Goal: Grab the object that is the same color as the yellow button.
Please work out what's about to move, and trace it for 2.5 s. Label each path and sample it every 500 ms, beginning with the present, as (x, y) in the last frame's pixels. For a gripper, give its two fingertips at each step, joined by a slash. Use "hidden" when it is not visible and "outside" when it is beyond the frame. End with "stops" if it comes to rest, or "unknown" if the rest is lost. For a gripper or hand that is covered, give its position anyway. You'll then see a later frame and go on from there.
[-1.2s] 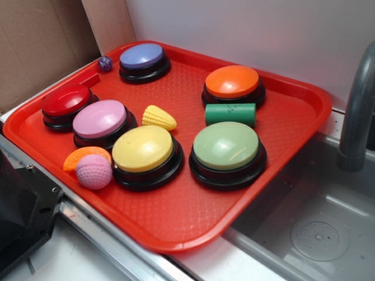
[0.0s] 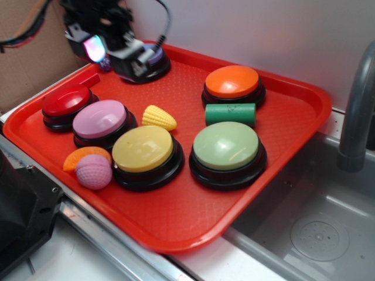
yellow toy corn: (159, 118) (159, 118) (159, 118) (159, 118) (159, 118) (144, 72)
robot's right gripper: (100, 66)/(133, 79) (138, 93)/(173, 106) (144, 109)/(178, 125) (154, 119)/(185, 135) (153, 120)/(182, 134) (136, 62)/(167, 71)

